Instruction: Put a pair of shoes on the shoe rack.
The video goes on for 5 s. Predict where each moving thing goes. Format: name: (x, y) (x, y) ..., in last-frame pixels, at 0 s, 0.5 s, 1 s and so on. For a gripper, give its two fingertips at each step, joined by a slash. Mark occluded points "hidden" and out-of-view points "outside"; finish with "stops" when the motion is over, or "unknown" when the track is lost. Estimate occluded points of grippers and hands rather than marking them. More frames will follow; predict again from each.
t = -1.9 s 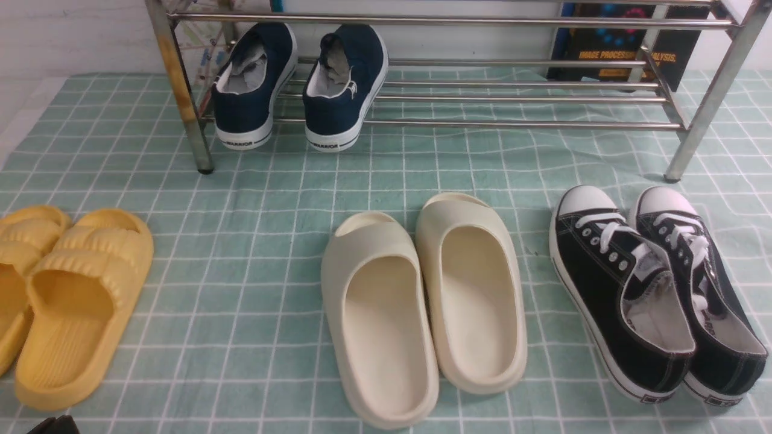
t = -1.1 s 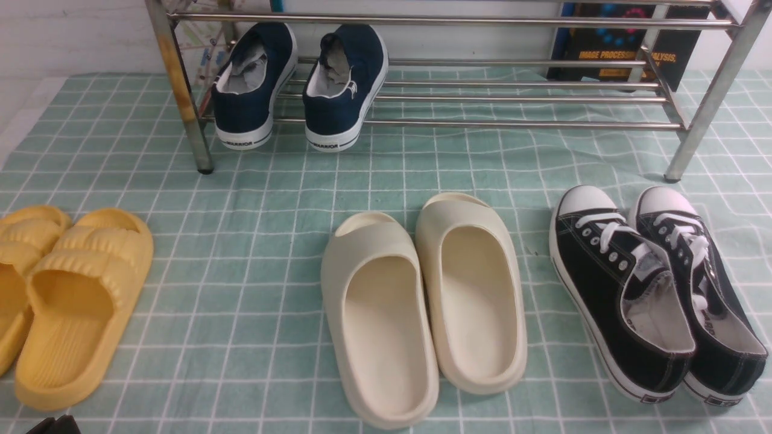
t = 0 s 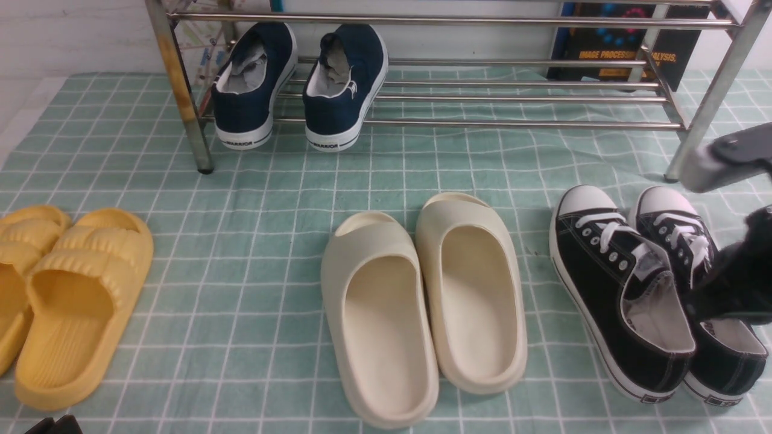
black canvas sneaker: (620, 295) (620, 295) (621, 295) (591, 181) (551, 127) (539, 97) (534, 92) (528, 93) (528, 93) (523, 91) (520, 89)
robot's right gripper: (692, 311)/(696, 309) (604, 361)/(649, 334) (623, 354)/(625, 353) (591, 224)/(593, 223) (538, 160)/(540, 160) (532, 123)/(534, 122) (525, 110)/(533, 107) (530, 76)/(564, 63) (576, 136)/(589, 130) (558, 141)/(559, 141) (551, 144)/(573, 136)

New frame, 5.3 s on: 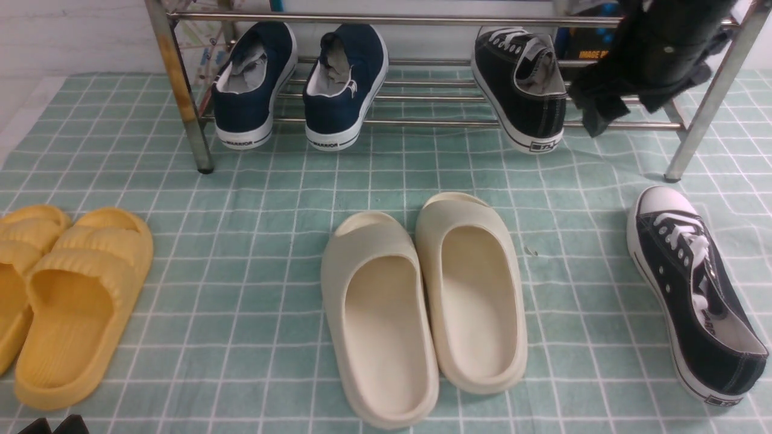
black canvas sneaker: (696, 298) (696, 298) (695, 297) (683, 214) (653, 138) (628, 115) (612, 99) (595, 83) (588, 78) stops
robot's right gripper: (586, 133)/(639, 113) (684, 304)/(735, 287) (656, 365)/(695, 350) (692, 307)/(695, 306) (636, 182)/(638, 181) (606, 148)/(608, 148) (589, 115)/(591, 115) (572, 106)/(584, 100) (602, 88)/(643, 71) (617, 2)/(626, 0) (747, 109)/(747, 109)

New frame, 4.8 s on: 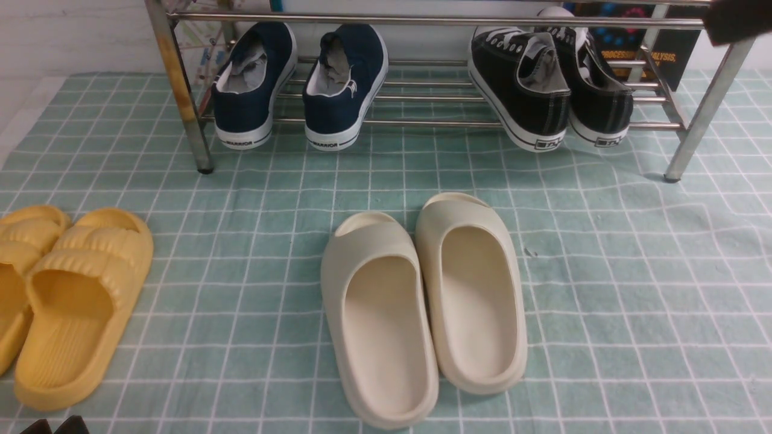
robot's right gripper: (700, 38)/(700, 38) outside outside outside outside stops

